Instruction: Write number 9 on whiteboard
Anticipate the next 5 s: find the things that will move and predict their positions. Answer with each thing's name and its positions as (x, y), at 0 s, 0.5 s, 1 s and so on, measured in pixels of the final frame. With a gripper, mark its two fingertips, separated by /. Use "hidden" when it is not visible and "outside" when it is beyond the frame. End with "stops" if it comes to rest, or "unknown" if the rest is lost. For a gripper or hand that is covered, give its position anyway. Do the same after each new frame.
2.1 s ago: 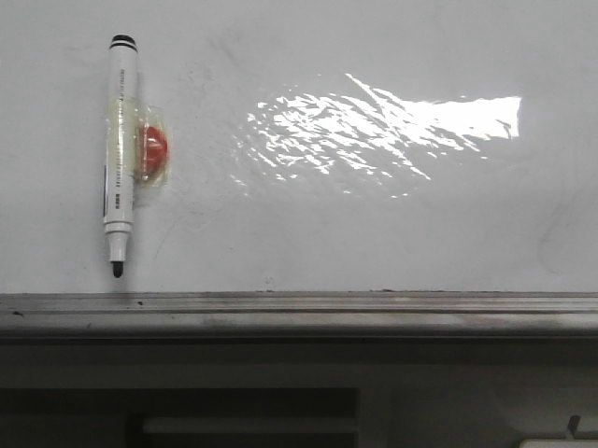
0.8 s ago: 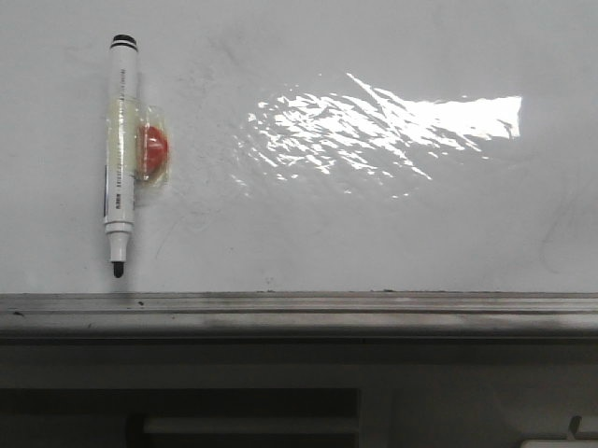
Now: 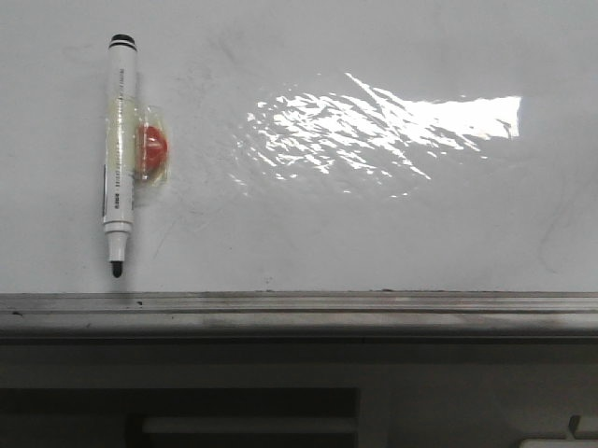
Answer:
white marker with taped red magnet: (124, 154) (124, 154) (126, 154) (130, 155) (241, 138) (292, 157) (292, 157) (284, 157) (272, 154) hidden hidden
left gripper: outside outside (65, 177)/(34, 191) (149, 217)/(114, 224) (187, 252)/(174, 199) (201, 276)/(198, 211) (203, 275)/(200, 212) (194, 276)/(191, 211) (181, 273)/(178, 207) outside outside
right gripper: outside outside outside outside outside (397, 121)/(388, 33) (196, 170)/(254, 144) (197, 156)/(253, 144) (194, 142)/(248, 135) outside outside

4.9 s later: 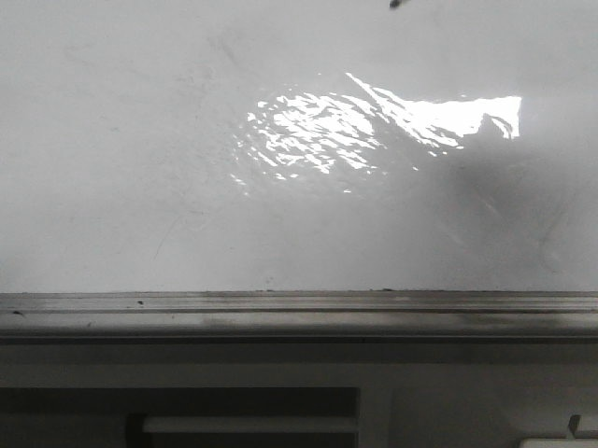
white marker with taped red magnet: hidden hidden (449, 35) (476, 61) (503, 86) (506, 95) (475, 80) (444, 65) (430, 56) (406, 50) (278, 33)
left gripper: outside outside outside outside outside outside outside outside (335, 218)/(316, 153) (335, 218)/(310, 161) (277, 116)/(245, 112)
right gripper: outside outside (434, 13)/(458, 9) (449, 35)/(478, 33) (465, 57)/(497, 57) (463, 65)/(498, 63) (435, 51)/(470, 44) (407, 38)/(442, 25) (383, 21)/(420, 4) outside outside

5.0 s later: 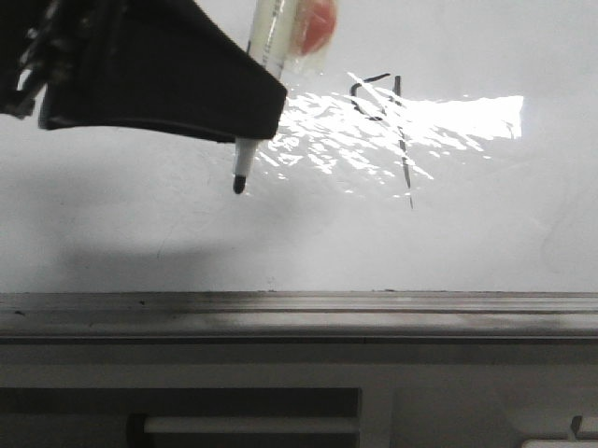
white marker with taped red magnet: (278, 33) (239, 80) (222, 81) (232, 86) (226, 98) stops
left gripper: (277, 116)/(245, 112) (250, 140)/(221, 142) (232, 142)/(203, 142) (240, 147)/(208, 147) (255, 136)/(188, 142) (286, 93)/(161, 119) outside outside outside outside outside

